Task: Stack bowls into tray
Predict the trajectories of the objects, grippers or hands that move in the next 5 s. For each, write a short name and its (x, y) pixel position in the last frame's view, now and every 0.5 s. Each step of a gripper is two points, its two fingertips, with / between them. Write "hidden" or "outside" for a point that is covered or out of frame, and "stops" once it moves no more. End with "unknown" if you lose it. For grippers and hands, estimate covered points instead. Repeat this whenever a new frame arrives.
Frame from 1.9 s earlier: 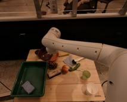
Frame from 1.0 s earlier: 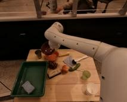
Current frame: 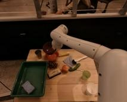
dark red bowl: (49, 48) (50, 49) (50, 50) (50, 51) (51, 52) (51, 53) (51, 53) stops
robot's right gripper: (57, 51)/(55, 51) (57, 52)/(56, 52) (57, 54)/(55, 52) (61, 54)/(51, 51) (60, 55)/(50, 52) (57, 55)/(54, 54) (55, 55)/(54, 54) (57, 55)/(52, 54) (61, 57)/(50, 53) (61, 57)/(50, 53) (62, 59)/(52, 54)

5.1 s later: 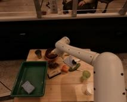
dark red bowl: (52, 54) (51, 54) (51, 53) (51, 53) (50, 53) (50, 53) (49, 53) (48, 53) (46, 54) (44, 55) (43, 55)
orange bowl: (51, 56) (51, 55) (51, 55) (50, 55) (50, 55) (50, 55) (49, 55) (48, 56) (46, 56) (44, 57) (43, 58)
robot's right gripper: (62, 59)/(52, 54) (62, 60)/(53, 55) (60, 59)/(54, 57) (57, 58)/(56, 58) (56, 59)/(56, 58) (56, 58)/(55, 58) (55, 56)/(55, 56) (54, 56)/(53, 55) (52, 55)/(51, 55) (51, 54)/(50, 54) (49, 54)/(48, 53)

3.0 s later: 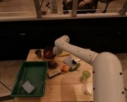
dark red bowl: (49, 53) (48, 53) (46, 54) (44, 55) (43, 55) (41, 56) (39, 57) (37, 57) (36, 58) (34, 59) (32, 59)
orange bowl: (49, 55) (48, 56) (46, 56) (44, 57) (43, 58) (41, 58) (39, 59) (38, 60) (36, 60) (34, 61) (33, 62)
robot's right gripper: (55, 56)/(55, 56) (54, 56)/(53, 55) (52, 55)/(51, 55) (51, 54)/(50, 54) (49, 54)/(48, 53) (47, 53)/(47, 53) (46, 54)/(45, 54) (45, 55)/(44, 54) (44, 56)/(43, 56) (42, 57)/(41, 57) (40, 59)/(39, 59)

